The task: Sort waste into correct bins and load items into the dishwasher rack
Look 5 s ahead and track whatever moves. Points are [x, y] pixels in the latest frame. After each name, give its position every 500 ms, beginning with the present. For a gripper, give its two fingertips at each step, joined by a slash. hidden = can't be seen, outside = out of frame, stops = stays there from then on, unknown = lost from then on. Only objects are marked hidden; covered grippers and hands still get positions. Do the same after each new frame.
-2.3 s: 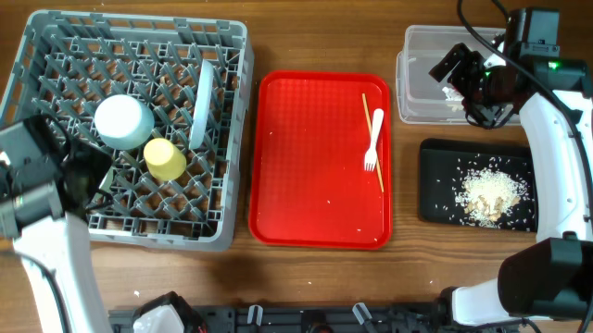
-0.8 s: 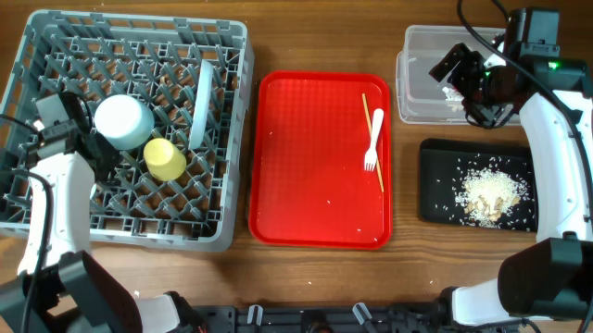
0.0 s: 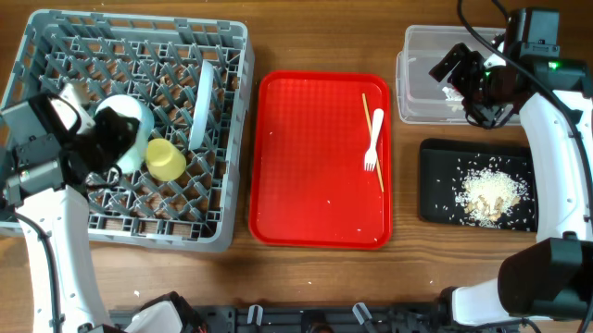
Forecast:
pale green bowl: [123, 146] [123, 145] [118, 152] [115, 158] [116, 166] [106, 183] [106, 193] stops
robot's left gripper: [139, 123]/[139, 123] [143, 128]/[143, 128] [146, 136]/[146, 136] [125, 147]/[125, 147] [115, 156]/[117, 152] [71, 186]/[72, 178] [102, 174]/[102, 173] [145, 155]/[160, 142] [89, 213]/[112, 164] [70, 256]/[67, 202] [79, 266]/[72, 212]
robot's right gripper: [432, 72]/[464, 106] [432, 73]/[464, 106] [432, 73]/[464, 106] [432, 73]/[464, 106] [432, 73]/[464, 106] [432, 73]/[464, 106] [432, 73]/[464, 106] [432, 73]/[464, 106] [434, 66]/[464, 101] [362, 111]/[402, 124] [364, 143]/[383, 146]

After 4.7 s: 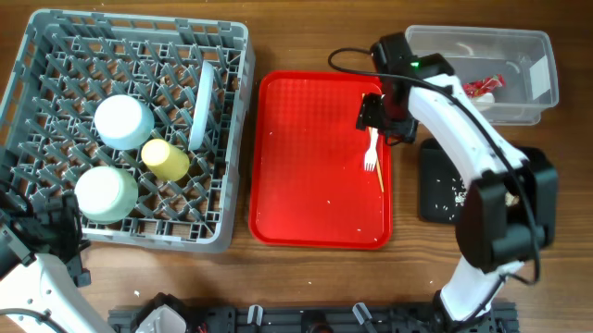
white plastic fork: [373, 141] [371, 141] [370, 141] [327, 139] [256, 137] [217, 145] [222, 161] stops
wooden chopstick: [372, 142] [373, 144] [373, 145] [373, 145] [373, 145] [373, 145] [373, 145] [373, 146] [358, 135] [278, 101] [209, 144]
robot's right gripper: [366, 128]/[394, 136] [366, 142]/[379, 144] [374, 145]/[376, 145] [318, 117]/[319, 117] [222, 125]/[223, 126] [204, 126]/[227, 135] [345, 99]/[362, 108] [371, 140]/[380, 142] [370, 144]/[371, 144] [254, 95]/[255, 95] [207, 132]/[216, 136]

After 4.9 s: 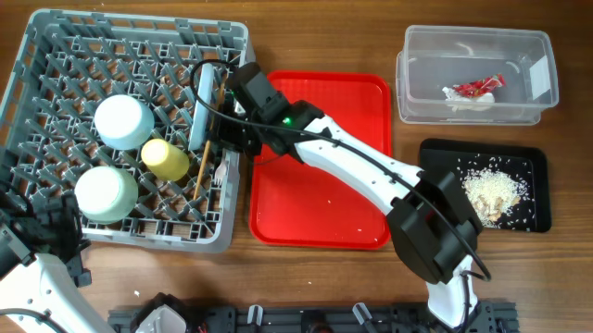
wooden chopstick: [208, 142] [213, 155] [215, 163] stops
robot's right gripper: [209, 136]/[210, 137] [243, 109]/[271, 121] [363, 87]/[401, 112] [372, 149]/[422, 158] [367, 172]/[421, 176] [388, 164]/[440, 164] [391, 190]/[433, 176] [390, 188]/[434, 169] [407, 175]/[456, 165] stops

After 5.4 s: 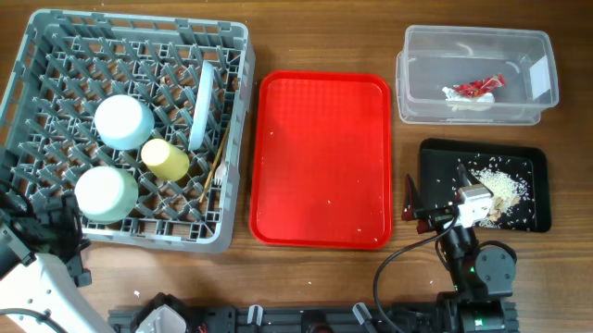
robot's left gripper: [80, 266]/[71, 212] [123, 215]/[133, 166] [173, 182]/[204, 160] [171, 182]/[209, 173] [172, 182]/[215, 180] [164, 175]/[209, 176] stops

